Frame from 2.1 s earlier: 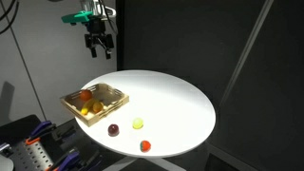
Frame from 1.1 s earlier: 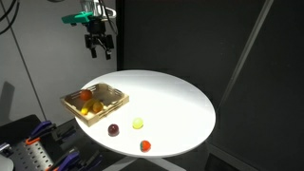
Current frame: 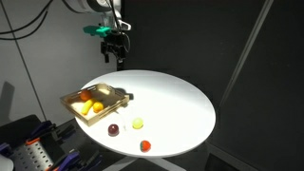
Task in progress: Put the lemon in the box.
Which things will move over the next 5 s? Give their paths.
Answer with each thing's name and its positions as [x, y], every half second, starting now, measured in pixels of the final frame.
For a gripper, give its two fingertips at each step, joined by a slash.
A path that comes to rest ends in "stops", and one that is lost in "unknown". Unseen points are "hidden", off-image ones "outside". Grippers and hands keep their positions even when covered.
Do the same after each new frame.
gripper: [119, 67]/[108, 63] [126, 72]/[116, 68] [131, 77]/[121, 72] [134, 83]/[125, 78] [136, 92]/[127, 86] [138, 99]/[129, 92] [138, 99]/[130, 92] [139, 100]/[130, 94] [142, 103]/[135, 95] [142, 110]/[138, 102] [141, 114]/[138, 106]

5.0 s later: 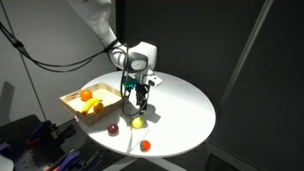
yellow lemon: [138, 123] [138, 123] [138, 123] [138, 123] [138, 123] [138, 123] [138, 123] [137, 123] [136, 123] [134, 123] [129, 117]
gripper: [141, 114]/[138, 106] [143, 116]/[140, 107] [141, 120]/[139, 111] [140, 122]/[138, 112] [140, 122]/[138, 112] [140, 122]/[138, 113] [141, 122]/[139, 112] [141, 125]/[138, 115] [140, 127]/[138, 119] [137, 128]/[136, 121] [133, 122]/[130, 115]

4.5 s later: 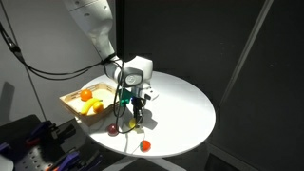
yellow lemon: [134, 123] [128, 116] [122, 109] [116, 104] [109, 101] [106, 100] [105, 100] [105, 100] [105, 100] [105, 98] [104, 94]
gripper: [137, 128]/[135, 121] [132, 121]/[130, 115] [128, 112]/[123, 106] [119, 107]/[113, 102] [113, 103]/[106, 99] [110, 103]/[103, 99] [110, 103]/[103, 99] [110, 103]/[103, 99] [110, 103]/[103, 99] [110, 101]/[103, 97] [109, 94]/[102, 91]

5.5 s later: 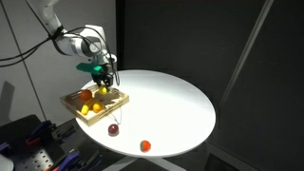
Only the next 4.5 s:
yellow lemon: [103, 90] [104, 93] [107, 99] [110, 100] [112, 100] [113, 101] [113, 101] [112, 101] stops
gripper: [108, 92]/[101, 90] [109, 95]/[102, 93] [111, 96]/[102, 93] [112, 95]/[101, 92] [110, 93]/[101, 88] [106, 91]/[99, 85] [101, 88]/[94, 82] [97, 83]/[88, 78] [96, 79]/[86, 73] [96, 77]/[86, 71]

